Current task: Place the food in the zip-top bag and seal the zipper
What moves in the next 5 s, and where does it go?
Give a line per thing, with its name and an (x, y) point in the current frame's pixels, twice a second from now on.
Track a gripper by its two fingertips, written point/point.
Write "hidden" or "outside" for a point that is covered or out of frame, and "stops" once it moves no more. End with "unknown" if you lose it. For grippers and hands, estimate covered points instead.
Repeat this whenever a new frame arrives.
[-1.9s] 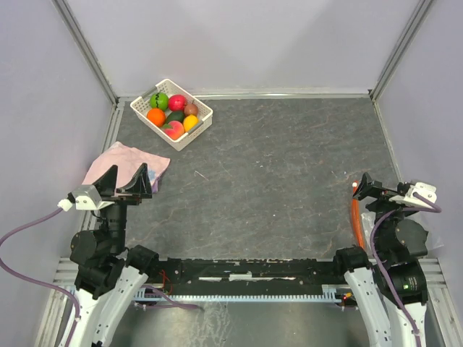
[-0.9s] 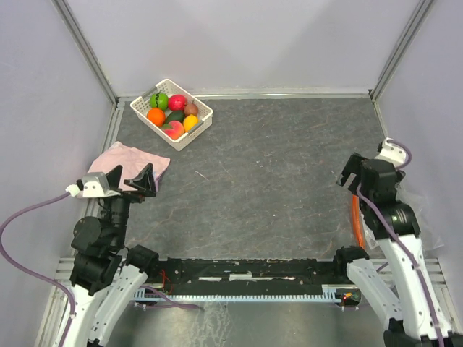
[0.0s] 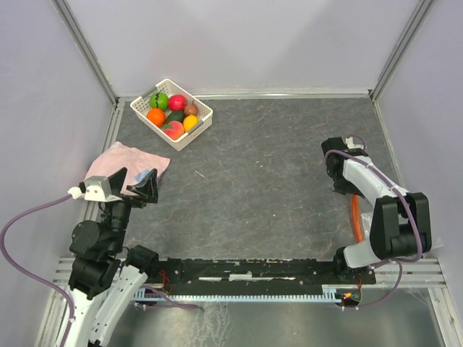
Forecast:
clear zip-top bag with orange zipper: (394, 217) (394, 217) (391, 217) (377, 212) (344, 189) (318, 181) (300, 180) (288, 181) (286, 181) (284, 181) (274, 175)
robot's left gripper: (127, 166)/(155, 167) (127, 167)/(154, 168) (125, 168)/(153, 169) (138, 164)/(165, 167) (171, 163)/(193, 167) (199, 167)/(216, 169) (222, 167)/(237, 169) (244, 176)/(258, 179) (250, 179)/(259, 180) (257, 181)/(257, 181) (252, 174)/(252, 174)
robot's right gripper: (347, 194)/(364, 197) (353, 197)/(366, 199) (358, 198)/(361, 198) (355, 189)/(355, 189) (321, 168)/(321, 168) (290, 159)/(290, 159) (268, 160)/(268, 160) (261, 161)/(261, 161) (259, 162)/(259, 162) (258, 164)/(259, 164) (254, 164)/(263, 163)

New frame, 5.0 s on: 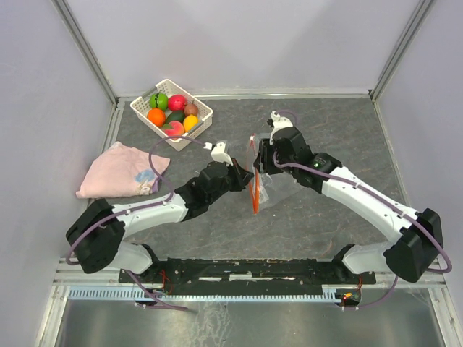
clear zip-top bag with orange zipper: (275, 176) (262, 172) (258, 169) (256, 166) (258, 166) (265, 163) (273, 159) hidden hidden hidden (286, 159)
robot's left gripper: (252, 174)/(252, 174) (247, 172)/(247, 172) (245, 174)/(245, 174) (246, 176)/(246, 176) (245, 176)/(245, 176) (241, 182)/(241, 182) (246, 174)/(251, 173) (228, 163)/(250, 162) (184, 146)/(205, 137) (169, 129)/(189, 121) (168, 133)/(188, 126)
robot's right gripper: (255, 164)/(263, 163) (248, 173)/(259, 169) (260, 168)/(267, 165) (261, 163)/(268, 160) (264, 160)/(264, 160) (283, 145)/(283, 145) (287, 148)/(287, 148) (295, 150)/(295, 150) (292, 149)/(292, 149) (287, 150)/(287, 150) (286, 152)/(286, 152)

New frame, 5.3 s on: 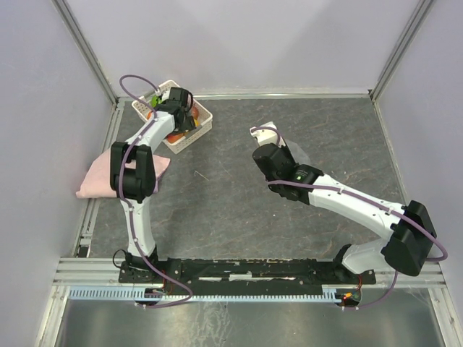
clear zip-top bag with orange zipper: (286, 159) (285, 159) (285, 159) (285, 159) (284, 159) (279, 161) (274, 163) (271, 165) (268, 166) (266, 167) (265, 168)
pink-orange peach: (174, 134) (166, 140) (168, 139) (170, 139) (172, 138) (179, 137) (211, 146) (232, 149) (239, 153) (242, 162) (243, 168)
yellow lemon: (192, 126) (185, 133) (187, 133) (191, 132) (192, 133) (192, 135) (192, 135) hidden (191, 136) stops
round brown fruit: (192, 113) (190, 121) (190, 121) (190, 121) (190, 121) (190, 122) (190, 122) hidden (190, 122) stops
robot's left gripper: (167, 137)/(186, 131) (156, 145)/(176, 137) (157, 143)/(177, 135) (161, 145)/(179, 138) (161, 142)/(180, 134) (170, 141)/(188, 131) (205, 145)/(222, 139) (225, 150)/(239, 146) (237, 155)/(250, 151) (233, 163)/(248, 158) (239, 166)/(255, 162)
robot's right gripper: (284, 153)/(284, 153) (282, 154)/(282, 154) (282, 154)/(282, 154) (282, 155)/(282, 155) (282, 154)/(282, 154) (277, 155)/(277, 155) (272, 158)/(272, 158) (266, 161)/(266, 161) (262, 160)/(262, 160) (262, 158)/(262, 158) (258, 158)/(258, 158)

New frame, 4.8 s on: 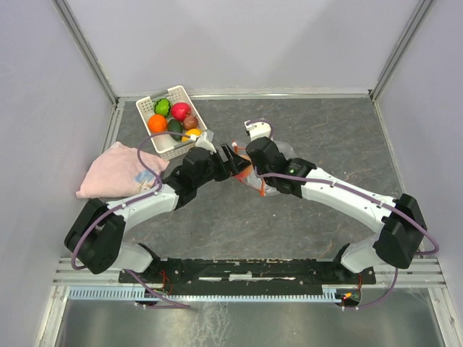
pink-orange peach: (243, 166) (244, 169) (243, 171) (243, 172) (247, 174) (264, 181) hidden hidden hidden hidden hidden
robot's left gripper: (234, 168)/(249, 162) (238, 167)/(255, 164) (230, 170)/(249, 166) (233, 169)/(252, 166) (234, 170)/(254, 167) (231, 169)/(252, 165) (214, 160)/(236, 156) (178, 145)/(200, 137) (171, 129)/(191, 125) (183, 128)/(199, 130) (185, 134)/(200, 137)

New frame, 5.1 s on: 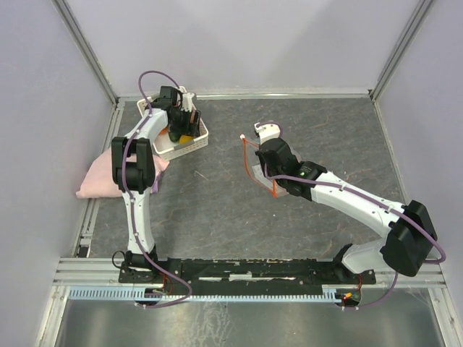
clear zip-top bag with orange zipper: (271, 166) (271, 166) (271, 166) (271, 166) (270, 168) (269, 169) (267, 172) (266, 173) (266, 175) stops
yellow lemon: (187, 138) (186, 140) (184, 137) (189, 138) (215, 153) (229, 161) (241, 162) (243, 169) (244, 177) (248, 178) (250, 180)
robot's left gripper: (185, 135)/(200, 137) (186, 138)/(199, 141) (181, 132)/(195, 133) (183, 129)/(198, 126) (207, 145)/(222, 140) (223, 152)/(235, 147) (232, 153)/(244, 147) (233, 159)/(246, 153) (234, 168)/(248, 163) (240, 166)/(255, 161) (241, 169)/(257, 165)
robot's right gripper: (267, 159)/(267, 159) (266, 160)/(266, 160) (266, 160)/(266, 160) (266, 160)/(266, 160) (266, 161)/(266, 161) (265, 161)/(265, 161) (260, 164)/(260, 164) stops

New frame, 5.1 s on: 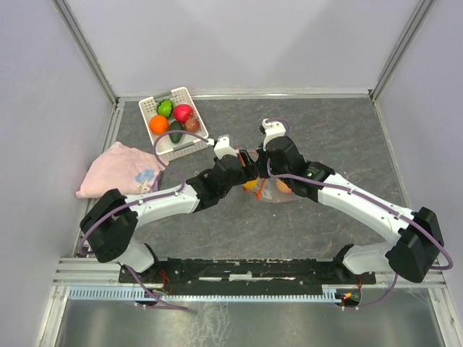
clear zip-top bag with orange zipper: (269, 176) (268, 174) (267, 174) (267, 173) (267, 173) (267, 173) (267, 173) (267, 173) (266, 173) (267, 171) (264, 163)
pink-orange peach: (286, 184) (281, 181) (279, 184) (279, 183) (279, 183) (279, 183) (280, 184) (281, 184) (281, 184) (279, 183) (269, 178)
yellow lemon: (250, 181) (248, 176) (241, 176) (244, 172) (246, 174) (246, 176) hidden hidden hidden (256, 172) (258, 160)
robot's left gripper: (242, 169)/(258, 165) (239, 165)/(255, 161) (230, 165)/(247, 161) (235, 156)/(251, 152) (235, 163)/(251, 159) (237, 166)/(253, 162) (237, 165)/(255, 161) (230, 162)/(249, 157) (225, 167)/(242, 162) (244, 154)/(244, 154) (251, 138)/(251, 138)
robot's right gripper: (257, 163)/(257, 163) (257, 162)/(257, 162) (257, 161)/(257, 161) (256, 162)/(256, 162) (257, 161)/(257, 161) (256, 162)/(256, 162) (256, 162)/(256, 162) (256, 162)/(256, 162) (256, 162)/(256, 162) (259, 162)/(259, 162) (265, 148)/(270, 147)

